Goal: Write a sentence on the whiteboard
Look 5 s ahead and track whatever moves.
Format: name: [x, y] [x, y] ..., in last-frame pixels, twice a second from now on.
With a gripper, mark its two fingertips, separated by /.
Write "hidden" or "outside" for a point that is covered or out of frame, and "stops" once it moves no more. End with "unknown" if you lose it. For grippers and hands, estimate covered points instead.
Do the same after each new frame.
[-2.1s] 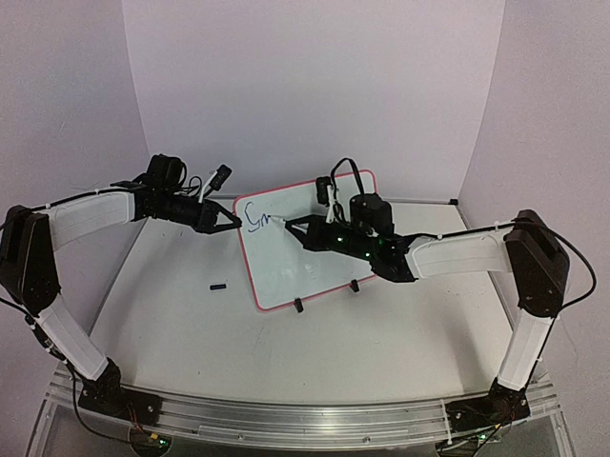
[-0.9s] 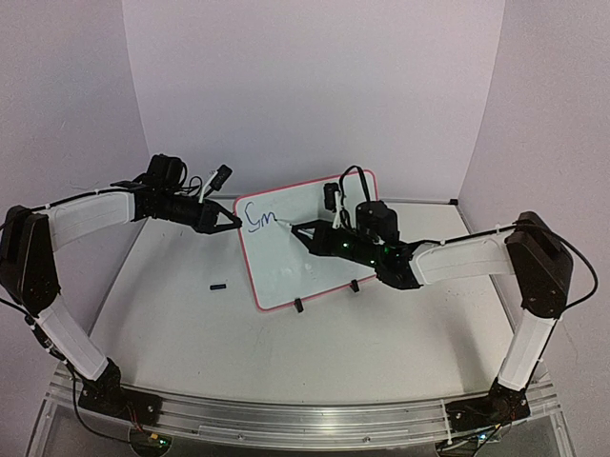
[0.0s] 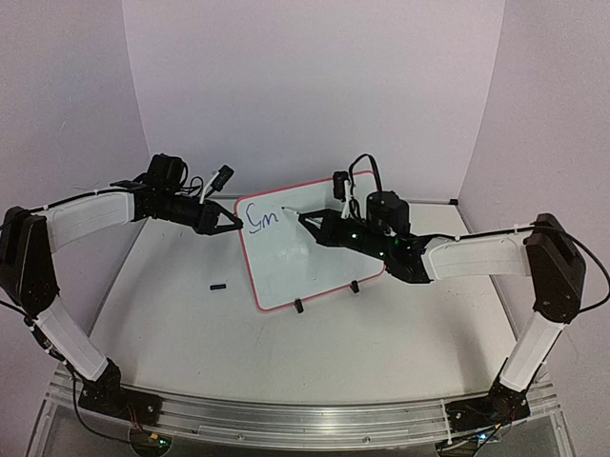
white marker pen: [301, 215] [297, 217] [301, 226] [301, 225] [296, 209] [296, 211] [298, 213] [303, 206] [304, 205] [305, 209] [310, 226]
right gripper: [297, 218]/[299, 213] [295, 220]/[296, 216] [297, 228]/[298, 224] [298, 227]/[298, 223] [293, 212]/[294, 208] [293, 214]/[294, 209] [294, 216]/[295, 211] [300, 209]/[301, 204] [300, 208]/[302, 203] [301, 212]/[302, 208] [306, 229]/[307, 224]

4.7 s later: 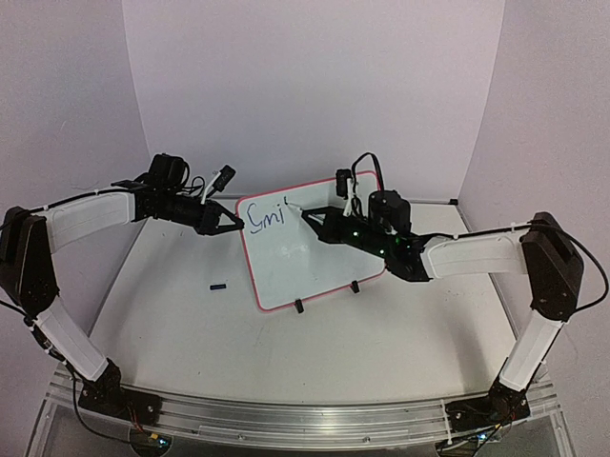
white marker pen: [305, 211] [312, 235] [311, 223] [311, 222] [313, 222] [314, 220] [314, 215] [311, 217] [315, 220] [321, 221] [326, 223]
right gripper: [301, 214]/[302, 210] [309, 238]/[311, 233] [308, 226]/[309, 222] [307, 225]/[308, 220] [309, 225]/[310, 221] [311, 223]/[312, 219] [310, 217]/[312, 213] [307, 220]/[309, 215] [311, 223]/[312, 219] [317, 224]/[319, 219] [322, 226]/[323, 221]

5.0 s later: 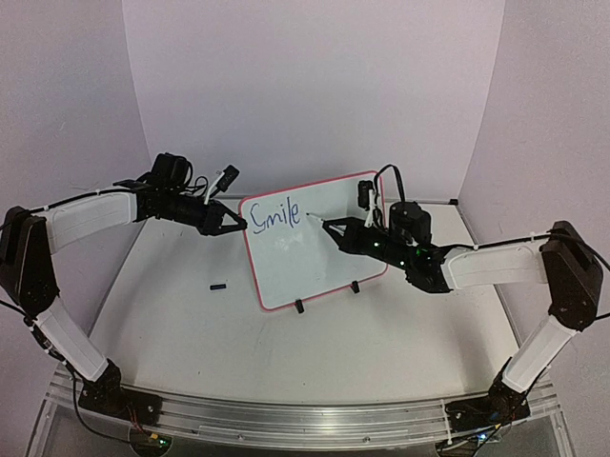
white marker pen: [326, 223] [327, 223] [328, 228] [329, 234] [337, 218] [348, 213] [346, 213] [341, 211] [337, 210] [339, 212] [342, 216]
right gripper: [322, 226]/[323, 221] [323, 226]/[324, 222] [324, 230]/[325, 226] [325, 237]/[326, 232] [333, 221]/[335, 217] [345, 216]/[346, 211] [342, 216]/[344, 211] [337, 214]/[339, 209] [334, 213]/[335, 208] [335, 215]/[337, 211] [339, 219]/[340, 215]

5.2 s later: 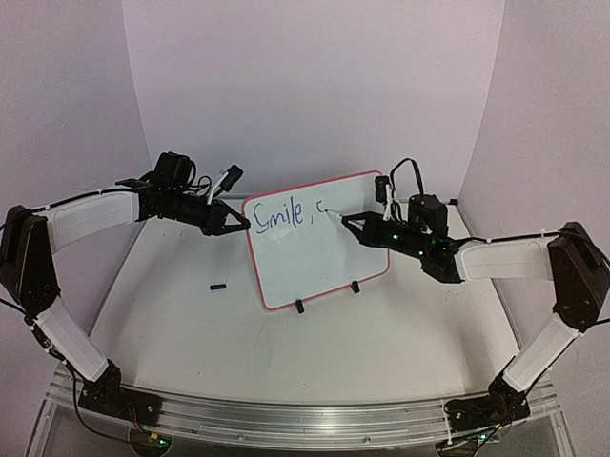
white marker pen: [344, 218] [342, 224] [339, 226] [340, 219] [343, 213] [346, 211] [350, 206] [347, 203] [346, 210] [349, 222] [355, 218]
right gripper: [341, 221]/[342, 216] [338, 227]/[340, 222] [336, 228]/[337, 224] [336, 222]/[338, 218] [340, 216]/[341, 211] [342, 214]/[344, 209] [346, 208]/[348, 204] [343, 205]/[345, 201] [342, 213]/[343, 208] [345, 225]/[347, 220] [351, 222]/[353, 217]

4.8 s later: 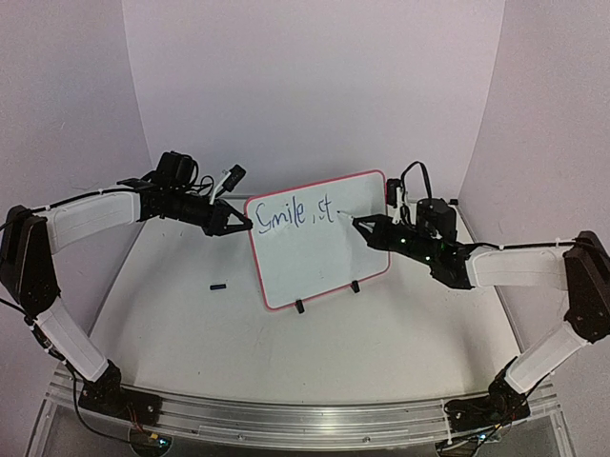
white marker pen: [356, 219] [354, 216] [352, 214] [349, 217] [351, 219] [353, 218] [353, 215] [354, 217] [356, 220] [361, 207] [356, 208]
right gripper: [352, 223]/[354, 218] [350, 219]/[352, 215] [348, 217]/[350, 212] [345, 220]/[347, 215] [347, 221]/[348, 217] [348, 221]/[350, 216] [349, 218]/[351, 213] [349, 220]/[351, 215] [352, 223]/[353, 219] [357, 211]/[359, 206] [352, 210]/[354, 206]

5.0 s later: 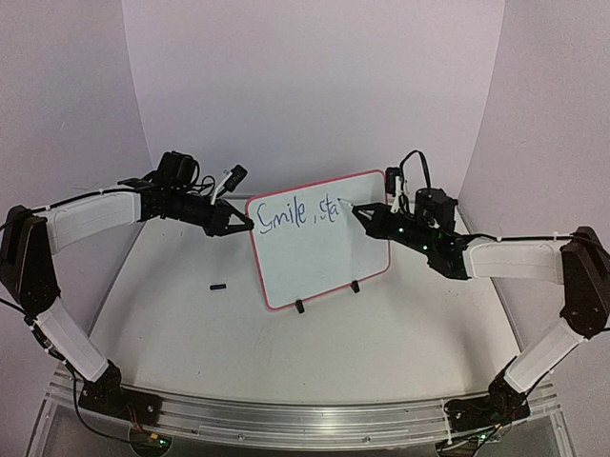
white marker pen: [356, 208] [357, 218] [359, 214] [360, 210] [361, 210] [361, 221] [357, 237] [365, 208] [371, 206] [375, 207] [374, 198]
right gripper: [352, 210]/[354, 206] [353, 221]/[355, 216] [354, 217]/[356, 212] [356, 213]/[358, 208] [357, 213]/[359, 208] [356, 224]/[358, 219] [353, 239]/[355, 235] [361, 211]/[363, 207] [367, 209]/[369, 205] [371, 211]/[373, 206] [370, 201]/[372, 197]

